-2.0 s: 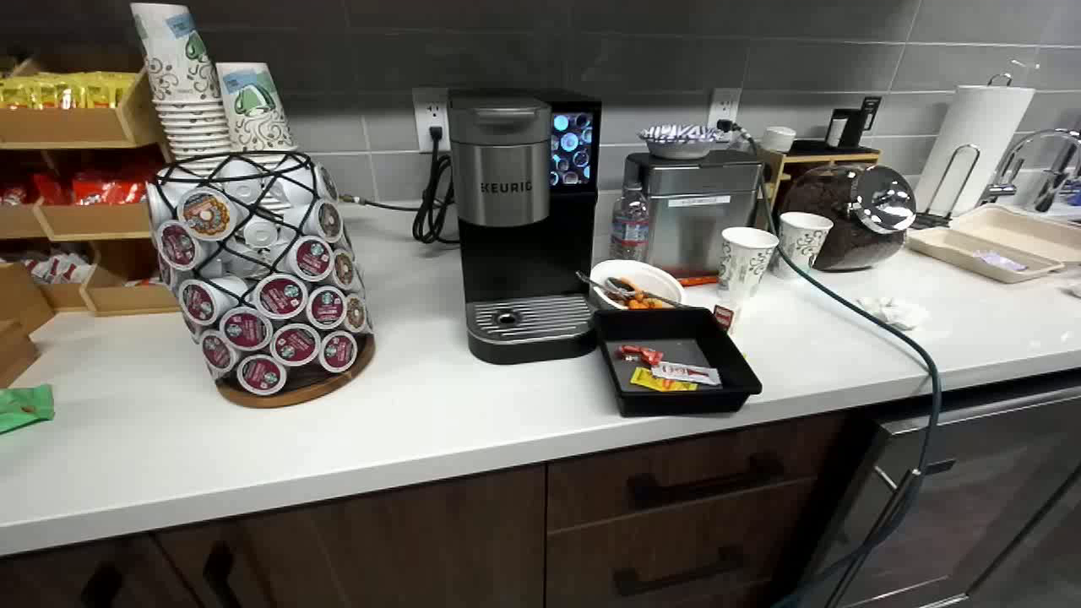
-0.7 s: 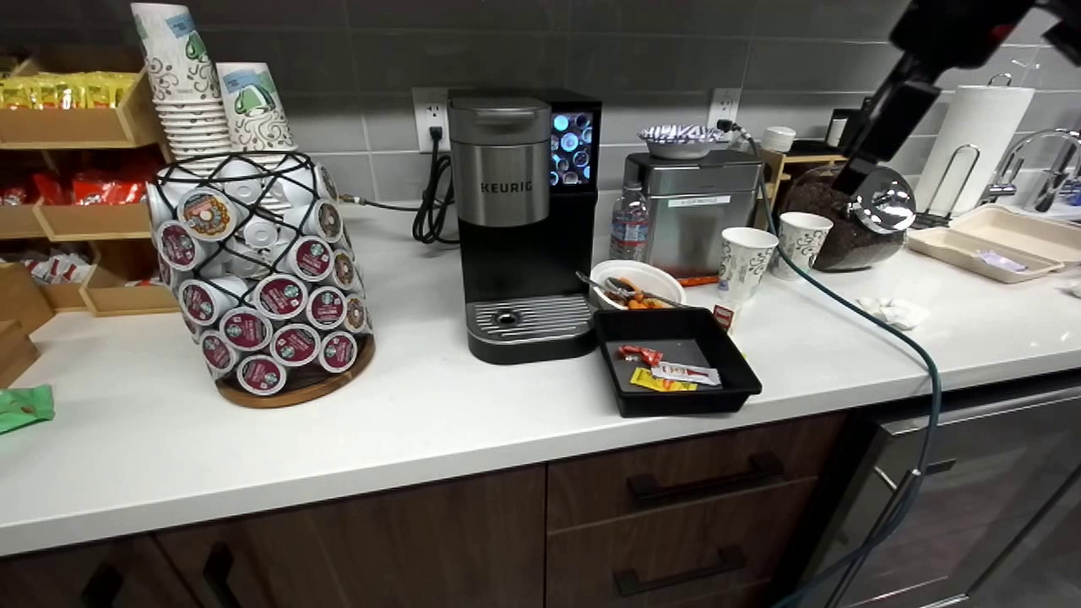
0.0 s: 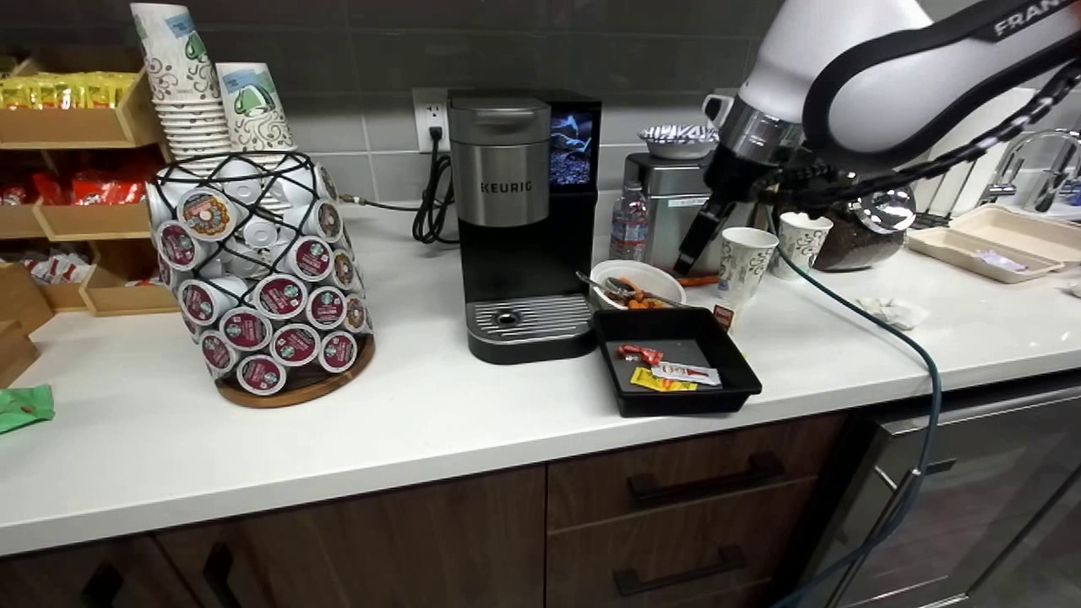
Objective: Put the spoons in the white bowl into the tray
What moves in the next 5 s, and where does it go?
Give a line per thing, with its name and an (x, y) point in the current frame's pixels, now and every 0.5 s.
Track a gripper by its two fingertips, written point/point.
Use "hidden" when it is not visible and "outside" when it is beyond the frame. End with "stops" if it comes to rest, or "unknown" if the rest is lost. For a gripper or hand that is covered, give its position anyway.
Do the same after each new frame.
metal spoon: (642, 294) (642, 294) (642, 294) (653, 295) (648, 287) (677, 268) (738, 298) (712, 326) (692, 346) (681, 354) (671, 359)
gripper: (702, 241)/(683, 268) (668, 270)/(648, 296) (661, 271)/(643, 292) (655, 291)/(646, 300) (647, 292)/(644, 294) (669, 269)/(668, 271) (739, 303)/(740, 306) (709, 333)/(710, 336) (683, 301)/(686, 317) (727, 222)/(773, 240) (685, 220)/(718, 251)

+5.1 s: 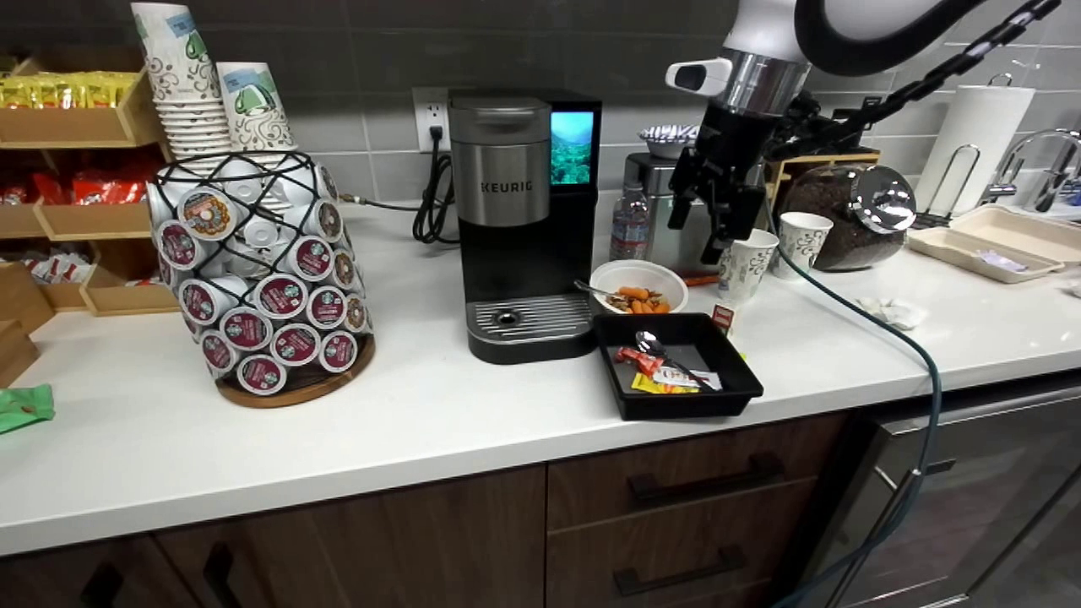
metal spoon: (608, 292) (608, 292) (610, 294) (613, 297) (613, 292) (602, 265) (606, 246) (616, 220) (620, 244) (646, 310) (679, 334)
gripper: (677, 228)/(708, 260) (662, 235)/(691, 269) (628, 271)/(649, 303) (612, 282)/(625, 304) (614, 300)/(616, 304) (591, 263)/(593, 267) (600, 250)/(601, 253) (602, 205)/(601, 208) (608, 225)/(608, 227) (632, 320)/(633, 323) (667, 340)/(669, 344)

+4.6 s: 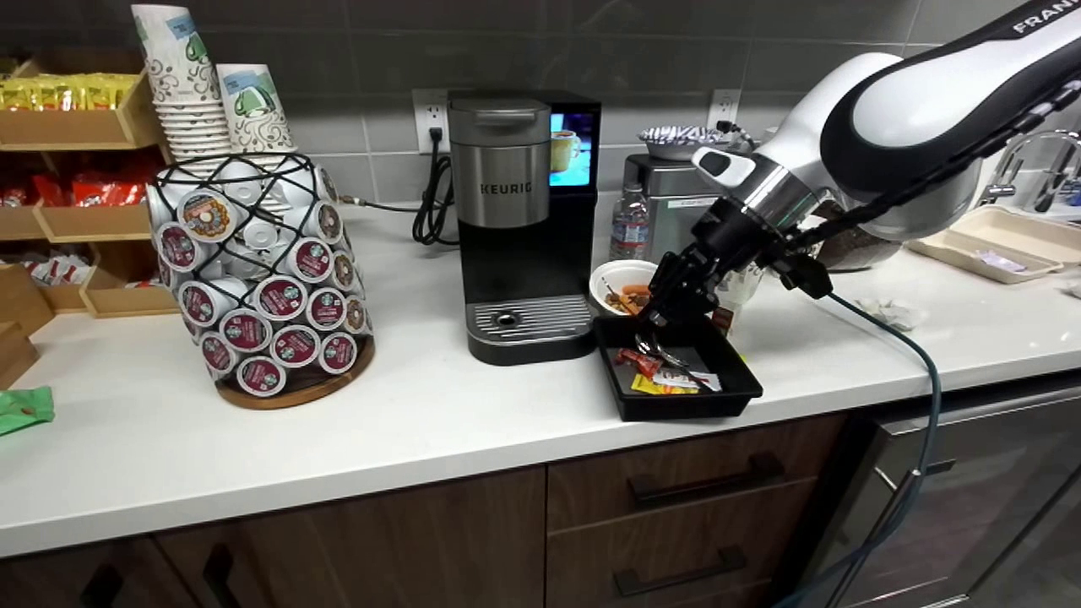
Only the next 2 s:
metal spoon: (652, 323) (685, 337) (672, 347) (656, 357) (644, 365)
gripper: (637, 328)/(639, 331) (674, 341)/(677, 345) (654, 339)/(657, 343) (629, 352)/(633, 357) (629, 291)/(644, 316)

